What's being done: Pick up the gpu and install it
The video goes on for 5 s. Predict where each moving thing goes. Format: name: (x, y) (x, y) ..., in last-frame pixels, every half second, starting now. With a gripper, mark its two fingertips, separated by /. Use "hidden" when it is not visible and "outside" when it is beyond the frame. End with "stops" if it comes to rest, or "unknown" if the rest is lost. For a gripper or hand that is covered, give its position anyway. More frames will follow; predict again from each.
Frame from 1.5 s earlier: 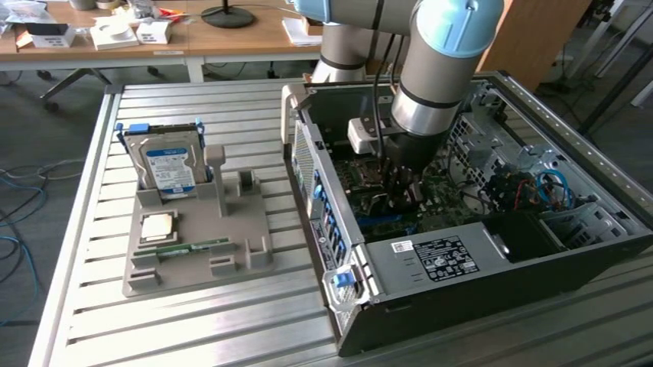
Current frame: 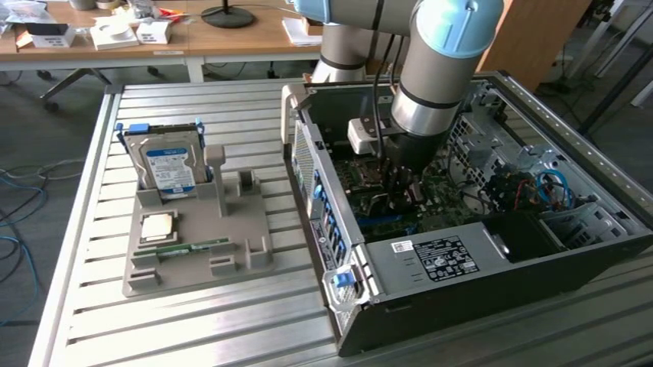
gripper: (386, 200)/(390, 208) (386, 198)/(391, 210) (386, 197)/(391, 209) (388, 192)/(393, 204) (390, 186)/(395, 197) (392, 180)/(398, 192) (394, 174)/(400, 186) (396, 168)/(402, 180) (398, 164)/(404, 176) (399, 159)/(406, 171) (400, 156)/(407, 169)

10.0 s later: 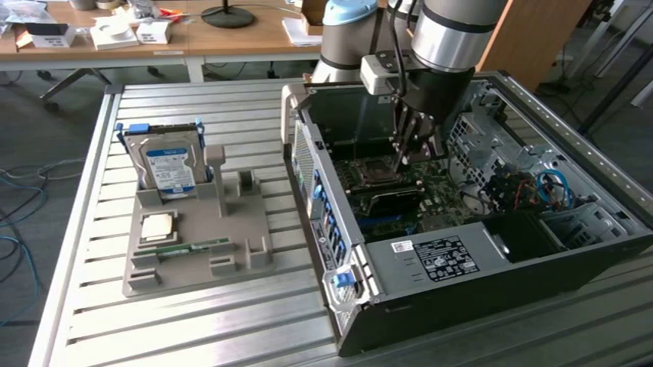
gripper: (401, 168)/(401, 168) (400, 167)/(400, 167) (400, 166)/(400, 166) (399, 167)/(400, 167) (398, 170)/(398, 170) (397, 174)/(397, 175) (395, 177)/(396, 178) (395, 178)/(395, 178) (393, 178)/(393, 178) (388, 178)/(389, 178) (388, 180)/(388, 180)

